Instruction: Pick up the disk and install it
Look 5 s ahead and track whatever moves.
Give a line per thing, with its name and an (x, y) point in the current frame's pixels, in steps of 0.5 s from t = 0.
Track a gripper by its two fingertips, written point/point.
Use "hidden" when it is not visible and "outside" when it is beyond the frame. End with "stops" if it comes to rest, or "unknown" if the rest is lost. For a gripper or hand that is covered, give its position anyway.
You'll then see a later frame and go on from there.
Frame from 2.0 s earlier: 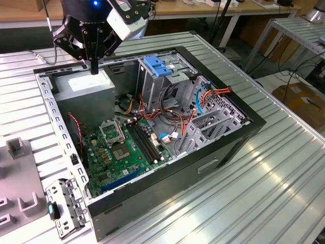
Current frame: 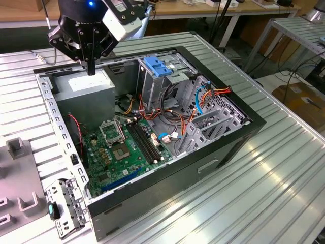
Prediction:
gripper: (94, 75)/(94, 75) (93, 76)/(92, 76) (91, 76)/(91, 76) (89, 77)/(89, 77) (87, 77)/(87, 77) (85, 78)/(85, 78) (83, 78)/(83, 78) (81, 79)/(81, 79) (80, 79)/(79, 79) (77, 80)/(77, 80) (75, 80)/(75, 80)

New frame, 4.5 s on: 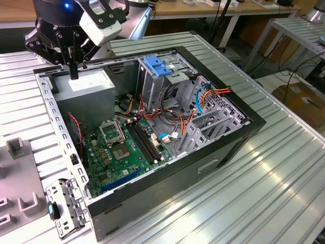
gripper: (77, 80)/(77, 80) (75, 80)/(75, 80) (74, 81)/(73, 81) (72, 81)/(71, 81) (69, 82)/(69, 82) (67, 83)/(67, 83) (64, 84)/(64, 84) (61, 84)/(61, 84) (57, 85)/(57, 85) (53, 86)/(52, 86) (50, 86)/(50, 86)

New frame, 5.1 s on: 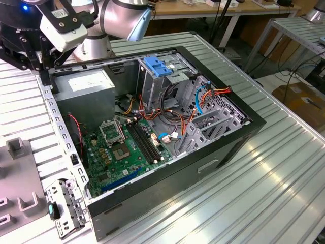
gripper: (50, 86)/(50, 86) (49, 86)/(49, 86) (49, 86)/(49, 86) (47, 86)/(46, 86) (41, 86)/(41, 86) (35, 85)/(35, 85) (26, 85)/(26, 85) (16, 84)/(16, 84) outside outside outside

